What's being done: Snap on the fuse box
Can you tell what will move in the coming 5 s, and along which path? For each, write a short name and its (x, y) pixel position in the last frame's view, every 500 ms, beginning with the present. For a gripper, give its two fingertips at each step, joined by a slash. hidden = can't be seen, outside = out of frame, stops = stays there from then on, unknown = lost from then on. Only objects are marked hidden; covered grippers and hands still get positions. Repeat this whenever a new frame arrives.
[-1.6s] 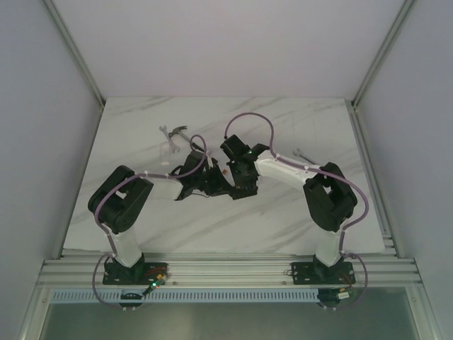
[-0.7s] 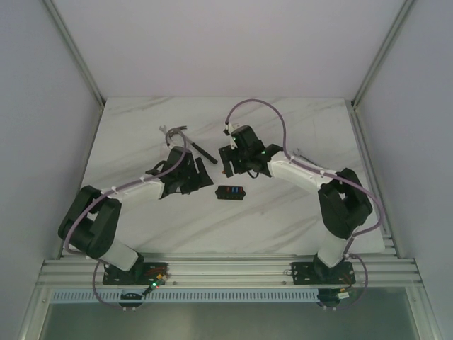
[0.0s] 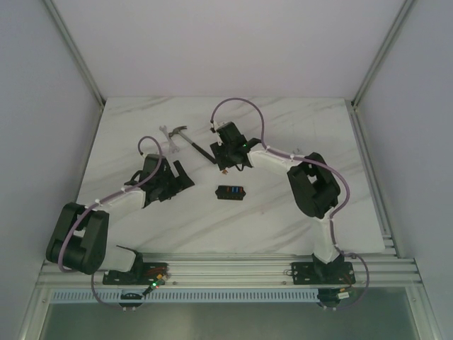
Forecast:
small orange fuse: (224, 172) (228, 172) (231, 172) (234, 172) (236, 173) (238, 174) stops
left gripper: (195, 184)/(177, 193) (195, 185)/(177, 194) (195, 185)/(177, 194) (195, 186)/(177, 194) (197, 185)/(178, 194) (198, 185)/(180, 194) (201, 182)/(184, 192) (203, 183)/(187, 192) (207, 184)/(191, 193) (221, 187)/(210, 193) (229, 189)/(222, 196)
right gripper: (220, 170)/(229, 167) (224, 170)/(232, 168) (227, 171)/(235, 169) (231, 171)/(238, 170) (234, 167)/(243, 165) (237, 164)/(248, 161) (231, 172)/(247, 171) (233, 174)/(245, 173) (236, 174)/(242, 174) (238, 174)/(248, 173) (235, 174)/(247, 172)

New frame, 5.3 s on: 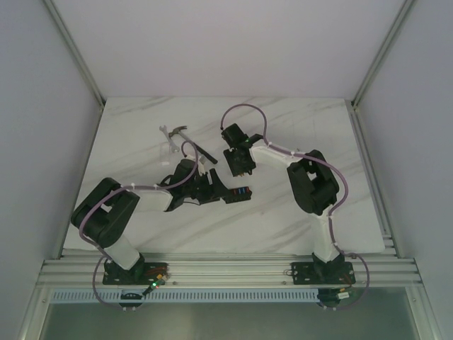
left gripper: (230, 193)/(220, 200) (228, 191)/(216, 200) (227, 190)/(214, 199) (227, 190)/(212, 197) (227, 187)/(211, 194) (221, 181)/(206, 190) (215, 177)/(201, 186) (212, 179)/(198, 187) (212, 180)/(197, 188) (212, 180)/(197, 188) (213, 177)/(199, 185)
right gripper: (234, 176)/(246, 174) (235, 175)/(246, 173) (235, 174)/(245, 172) (237, 174)/(244, 173) (237, 171)/(243, 170) (232, 166)/(238, 165) (227, 163)/(233, 162) (225, 162)/(230, 161) (225, 162)/(231, 161) (230, 166)/(236, 165) (236, 173)/(242, 172)

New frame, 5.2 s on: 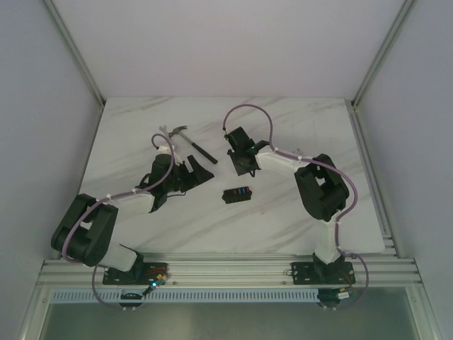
small orange fuse: hidden hidden hidden hidden hidden hidden hidden (217, 173) (211, 159) (209, 152) (210, 151)
left gripper: (214, 176)/(200, 183) (217, 168)/(207, 176) (219, 166)/(213, 173) (220, 166)/(215, 172) (220, 166)/(216, 170) (220, 167)/(217, 170) (219, 167)/(217, 170) (218, 168)/(216, 171) (212, 154)/(210, 158) (209, 147)/(207, 151) (210, 146)/(208, 151)
right gripper: (239, 176)/(243, 174) (231, 176)/(235, 176) (222, 174)/(227, 176) (219, 173)/(224, 176) (217, 172)/(222, 175) (217, 171)/(222, 175) (217, 171)/(223, 176) (217, 166)/(226, 174) (215, 162)/(219, 166) (216, 155)/(219, 159) (213, 153)/(216, 157)

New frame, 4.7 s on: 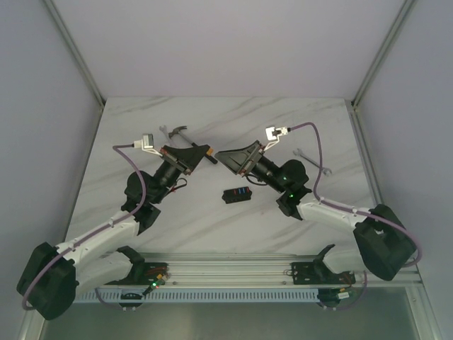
black fuse box: (237, 195) (237, 195) (237, 195) (237, 195) (237, 195) (237, 195) (238, 198) (239, 202) stops
small orange fuse: (210, 151) (210, 152) (211, 152) (211, 154) (214, 160) hidden hidden (245, 188) hidden hidden hidden
left gripper: (210, 146)/(207, 150) (210, 147)/(208, 151) (211, 147)/(209, 152) (210, 149)/(208, 153) (210, 160)/(207, 164) (221, 173)/(215, 179) (229, 183)/(224, 188) (237, 192)/(233, 196) (228, 194)/(220, 197) (217, 192)/(203, 198) (211, 191)/(194, 200)
right gripper: (214, 154)/(217, 158) (213, 153)/(215, 157) (211, 152)/(214, 156) (212, 153)/(214, 157) (220, 161)/(221, 164) (238, 172)/(241, 176) (241, 179)/(244, 181) (243, 186)/(247, 187) (237, 195)/(241, 195) (232, 200)/(236, 199) (231, 202)/(236, 201)

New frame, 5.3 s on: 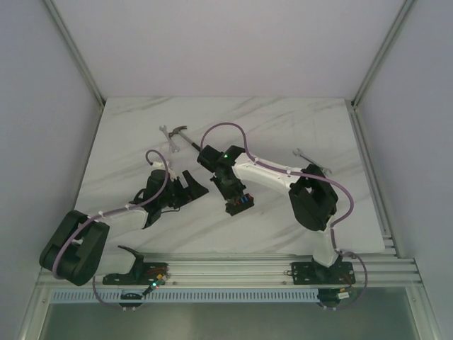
left gripper: (209, 191)/(193, 200) (208, 191)/(191, 200) (208, 191)/(191, 201) (208, 193)/(192, 202) (216, 202)/(204, 208) (225, 207)/(217, 212) (227, 207)/(221, 212) (229, 208)/(224, 212) stops

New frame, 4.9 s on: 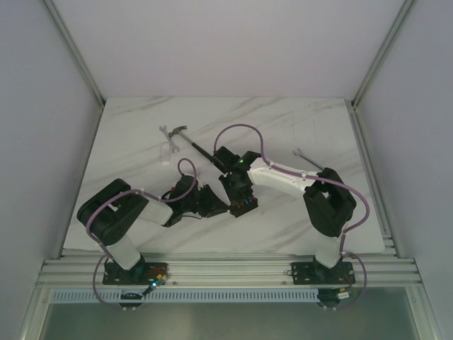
left gripper: (230, 208)/(226, 211) (230, 208)/(226, 211) (229, 207)/(226, 211) (227, 206)/(222, 210) (218, 203)/(210, 208) (196, 199)/(186, 204) (183, 192)/(172, 199) (181, 183)/(172, 192) (188, 185)/(176, 194) (186, 187)/(173, 195) (185, 188)/(173, 194)
right gripper: (234, 203)/(239, 202) (236, 205)/(241, 203) (236, 205)/(241, 204) (235, 204)/(241, 203) (236, 201)/(243, 199) (239, 192)/(249, 191) (244, 189)/(256, 187) (249, 192)/(261, 190) stops

